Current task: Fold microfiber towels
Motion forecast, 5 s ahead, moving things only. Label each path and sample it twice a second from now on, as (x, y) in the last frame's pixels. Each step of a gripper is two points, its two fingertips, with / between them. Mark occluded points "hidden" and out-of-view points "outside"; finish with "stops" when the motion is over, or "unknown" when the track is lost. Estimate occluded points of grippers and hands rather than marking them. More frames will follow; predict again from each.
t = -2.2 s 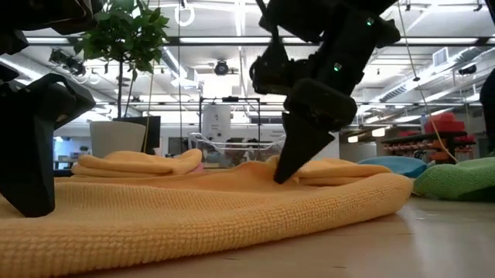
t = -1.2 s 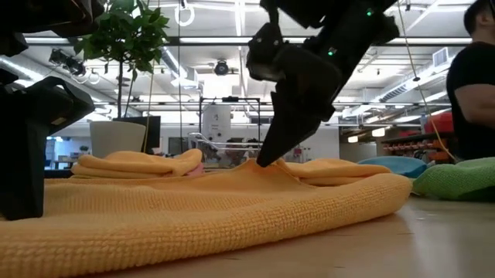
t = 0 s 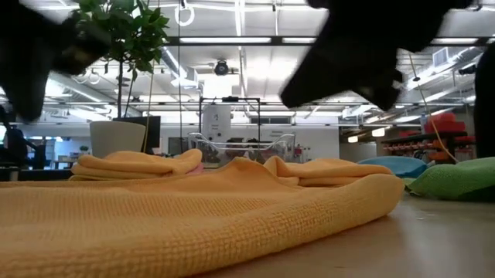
orange microfiber towel with white tag: (178, 216) (169, 218) (162, 219) (162, 219) (162, 219) (162, 219) (162, 219) (162, 219) (162, 219) (166, 219) (177, 219)
robot's left gripper: (27, 117)/outside outside outside outside outside outside (25, 149)/outside outside outside outside outside
robot's right gripper: (278, 99)/(278, 99) (315, 209)/(315, 209) (281, 130)/(281, 130) outside (293, 114)/(243, 111) (400, 225)/(267, 160) outside/(185, 209) outside outside outside outside

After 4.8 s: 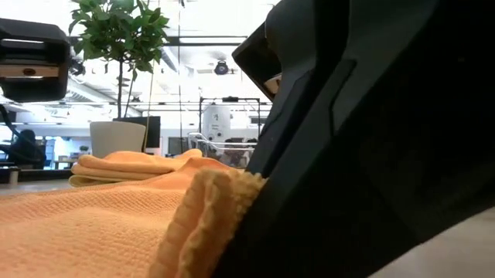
orange microfiber towel with white tag: (169, 219) (189, 219) (179, 219) (212, 169) (245, 118) (300, 148) (320, 179) (312, 189) (309, 192) stops
robot's left gripper: outside outside outside outside outside (200, 61)/(199, 60) (188, 138)/(188, 137) (200, 152)/(200, 151) (200, 157)/(200, 156) (195, 170)/(195, 169) (212, 159)/(213, 157)
robot's right gripper: outside outside outside (283, 173)/(282, 173) outside outside (385, 146)/(385, 146) (353, 143)/(357, 151) (363, 95)/(363, 107) (375, 194)/(375, 194) (357, 132)/(357, 132)

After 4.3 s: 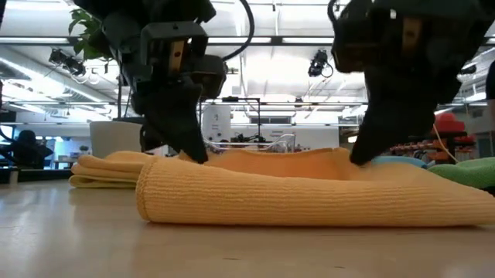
orange microfiber towel with white tag: (308, 192) (310, 193) (313, 194) (316, 195) (316, 193) (317, 192) (316, 180) (310, 143) (315, 162) (320, 181) (323, 197)
robot's left gripper: (199, 162)/(199, 161) (202, 166)/(202, 166) (211, 159)/(212, 158) (211, 160)/(212, 159) (211, 160)/(212, 159) (211, 160)/(212, 159) (211, 119)/(211, 118) (169, 91)/(169, 89) (203, 155)/(203, 154) (220, 159)/(220, 158) (205, 157)/(216, 134)
robot's right gripper: (355, 163)/(355, 163) (388, 156)/(388, 156) (350, 176)/(350, 176) (350, 136)/(351, 137) (351, 164)/(372, 175) (341, 177)/(349, 183) (350, 114)/(350, 115) (444, 44)/(445, 44) (385, 140)/(385, 140) (396, 194)/(397, 194) (392, 200)/(392, 200)

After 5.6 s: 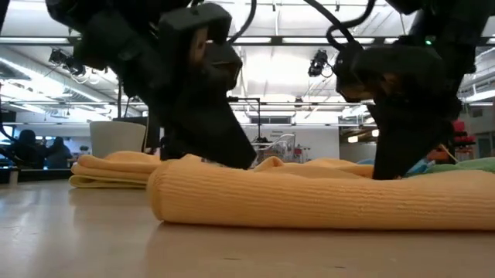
orange microfiber towel with white tag: (319, 197) (314, 197) (311, 195) (309, 195) (306, 203) (260, 205) (249, 205) (249, 205) (259, 208) (268, 209) (230, 173)
robot's left gripper: (247, 165)/(252, 156) (237, 182)/(238, 181) (230, 185)/(230, 185) (238, 124)/(238, 122) (167, 213)/(166, 213) (80, 159)/(77, 155) (259, 73)/(268, 44) (214, 164)/(240, 135) (212, 206)/(238, 184) (208, 233)/(212, 231) (223, 121)/(224, 119)
robot's right gripper: (379, 190)/(380, 190) (340, 97)/(350, 108) (441, 135)/(442, 136) (449, 226)/(449, 226) (406, 166)/(406, 166) (331, 181)/(331, 181) (363, 52)/(363, 52) (398, 58)/(398, 58) (393, 60)/(393, 60) stops

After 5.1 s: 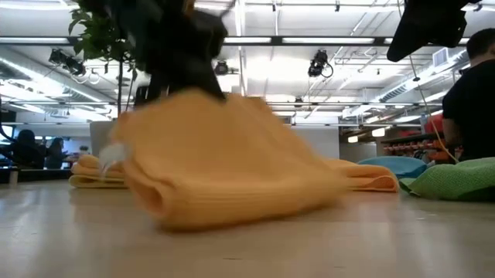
orange microfiber towel with white tag: (220, 164) (195, 113) (139, 148) (141, 157) (142, 156) (142, 155) (142, 155) (142, 155) (142, 155) (141, 155) (139, 145)
robot's left gripper: (217, 102)/(218, 101) (205, 65)/(205, 64) (136, 117)/(137, 117) (123, 141)/(124, 141) (128, 141)/(129, 140) (135, 139)/(136, 139) (135, 139)/(136, 139) (134, 139)/(136, 139) (134, 139)/(137, 139) (134, 139)/(136, 139) (127, 127)/(128, 127)
robot's right gripper: (393, 61)/(393, 61) (394, 61)/(394, 61) (391, 60)/(391, 61) (258, 61)/(258, 62) (204, 114)/(218, 135) (188, 134)/(202, 154) (209, 146)/(214, 151) (198, 139)/(213, 156) (197, 145)/(212, 162) (203, 152)/(204, 153) (197, 112)/(197, 112)

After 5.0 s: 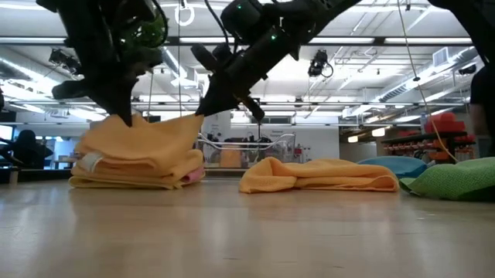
orange microfiber towel with white tag: (139, 145) (139, 149) (139, 154) stops
green microfiber towel: (458, 180) (458, 180) (458, 180) (458, 180) (458, 180) (458, 180) (458, 180) (458, 180) (456, 175) (444, 151) (433, 126)
robot's left gripper: (127, 127)/(128, 127) (123, 130)/(124, 130) (114, 141)/(131, 139) (128, 116)/(146, 110) (145, 148)/(146, 148) (142, 160)/(142, 160) (151, 126)/(152, 126) (218, 37)/(217, 33) (307, 49)/(316, 17) (336, 66)/(359, 31) (260, 14)/outside
robot's right gripper: (197, 112)/(197, 112) (201, 129)/(202, 129) (203, 112)/(216, 120) (151, 113)/(160, 119) (154, 158)/(155, 159) (167, 163)/(167, 163) (219, 94)/(219, 95) (417, 88)/(417, 88) outside outside (435, 92)/(436, 93)

